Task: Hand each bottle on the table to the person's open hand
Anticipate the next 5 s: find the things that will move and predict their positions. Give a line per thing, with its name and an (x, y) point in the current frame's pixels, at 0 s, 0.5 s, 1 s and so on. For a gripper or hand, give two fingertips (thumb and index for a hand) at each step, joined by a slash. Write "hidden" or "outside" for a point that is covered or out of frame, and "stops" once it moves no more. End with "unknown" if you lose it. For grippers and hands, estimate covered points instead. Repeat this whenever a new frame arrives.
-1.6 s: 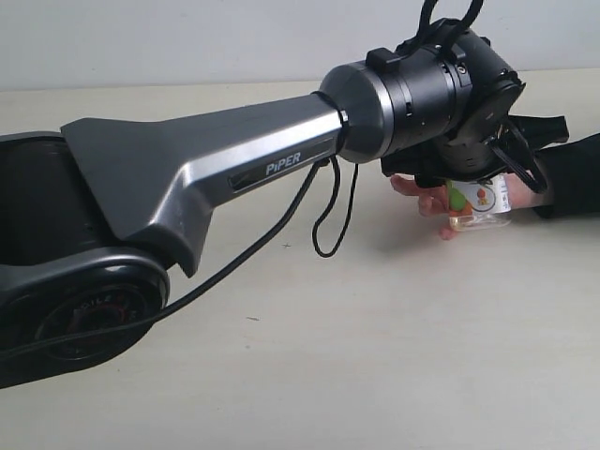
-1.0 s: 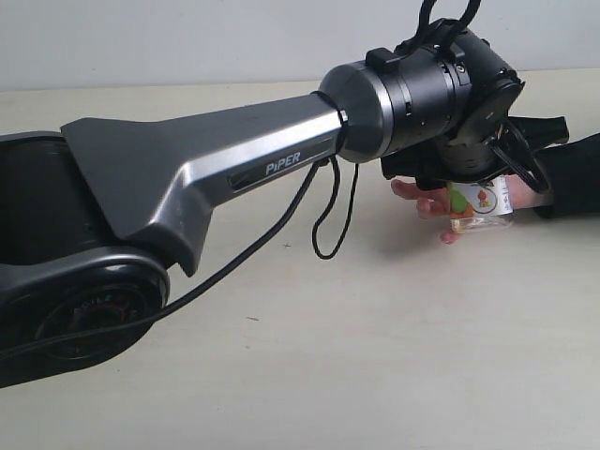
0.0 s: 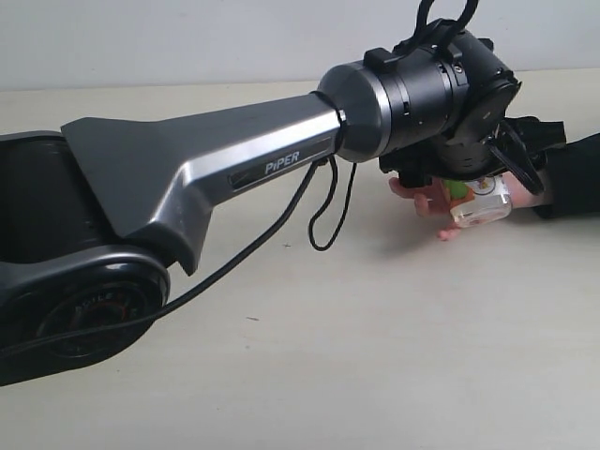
clear bottle with colorful fruit label: (466, 153) (466, 152) (466, 152) (473, 147) (502, 127) hidden hidden hidden hidden hidden hidden
person's hand: (442, 138)/(391, 181) (440, 131)/(387, 171) (438, 123)/(382, 161) (440, 117)/(390, 153) (446, 97)/(426, 126) outside outside outside outside outside outside
robot's left gripper: (432, 174)/(514, 164) (449, 128)/(523, 126) (560, 91)/(561, 92) (471, 108)/(473, 109) (282, 157)/(283, 158) (177, 315)/(177, 316) (116, 285)/(117, 286) (111, 278)/(111, 279) stops

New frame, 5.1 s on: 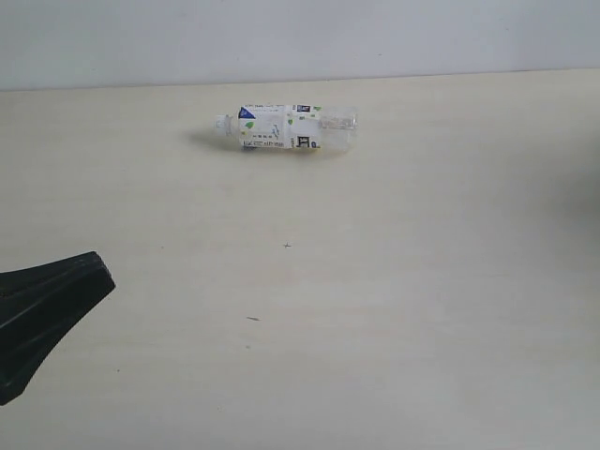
person's hand: outside outside (435, 92)/(382, 111) (433, 98)/(375, 126) (431, 101)/(373, 132) (431, 102)/(372, 135) (430, 104)/(371, 137) stops
robot's left gripper: (111, 279)/(112, 280) (111, 279)/(112, 280) (112, 280)/(113, 281) (110, 277)/(111, 278) outside outside (272, 33)/(273, 33) (271, 53)/(271, 54) (271, 56)/(271, 96) (268, 70)/(269, 118) (270, 92)/(269, 138)

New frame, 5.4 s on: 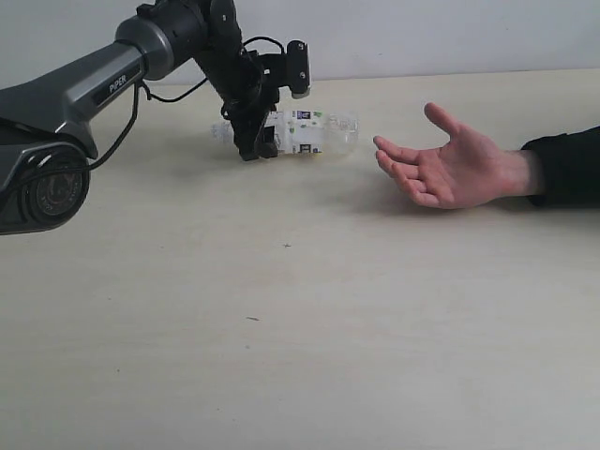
clear bottle with white and blue label: (288, 132) (311, 121) (333, 110) (370, 109) (461, 148) (461, 150) (461, 153) (459, 154) (455, 152) (452, 150) hidden
person's hand: (428, 106)/(375, 140) (428, 106)/(375, 140) (428, 107)/(376, 141) (428, 107)/(376, 142) (428, 109)/(377, 143) (432, 117)/(382, 154) (436, 126)/(387, 165) (439, 130)/(391, 170) (438, 117)/(390, 152) (438, 109)/(389, 142) outside
robot's left gripper: (268, 114)/(268, 150) (240, 69)/(269, 94) (270, 117)/(317, 139) (349, 140)/(421, 149) (437, 180)/(506, 168) (449, 164)/(506, 145) (439, 180)/(494, 162) (432, 183)/(501, 160) (425, 166)/(501, 141) (557, 34)/(570, 34) outside

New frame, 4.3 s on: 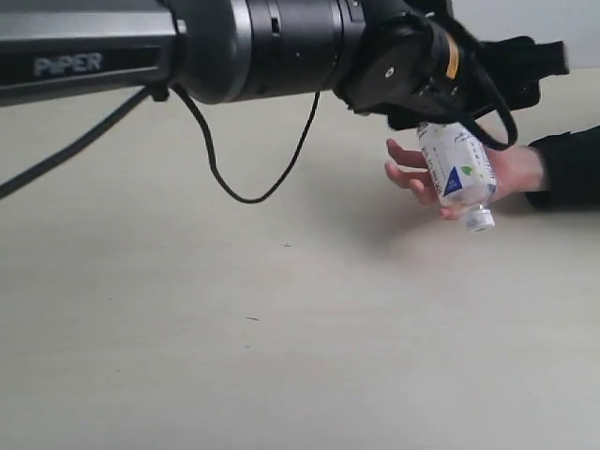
robot's left gripper: (449, 105)/(530, 92) outside outside outside outside outside outside outside outside outside outside

